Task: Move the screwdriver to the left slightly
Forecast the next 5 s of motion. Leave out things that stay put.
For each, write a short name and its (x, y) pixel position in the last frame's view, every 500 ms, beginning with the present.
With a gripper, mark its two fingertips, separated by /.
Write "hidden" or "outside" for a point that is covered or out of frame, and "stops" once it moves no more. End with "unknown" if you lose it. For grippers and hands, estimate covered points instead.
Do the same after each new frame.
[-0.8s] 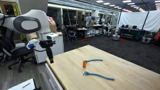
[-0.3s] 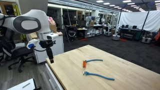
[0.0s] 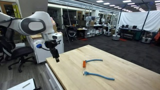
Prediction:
black two-finger gripper: (58, 62)/(54, 58) (69, 60)/(62, 57) (77, 56)/(68, 55) (78, 56)/(69, 55) (81, 56)/(71, 56) (83, 58)/(74, 58) (84, 59)/(75, 59) (85, 60)/(76, 60) (86, 63)/(78, 62) (86, 65)/(80, 65) (86, 66)/(81, 66)

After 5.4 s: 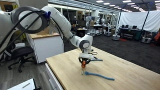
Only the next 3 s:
orange-handled screwdriver: (83, 66) (77, 63) (73, 60) (69, 59) (69, 59) stops
black two-finger gripper: (85, 66)/(82, 66) (79, 63)/(76, 62) (74, 61)/(72, 60) (71, 59)/(68, 59) (71, 59)/(67, 59) (73, 58)/(66, 58) (74, 58)/(66, 57)

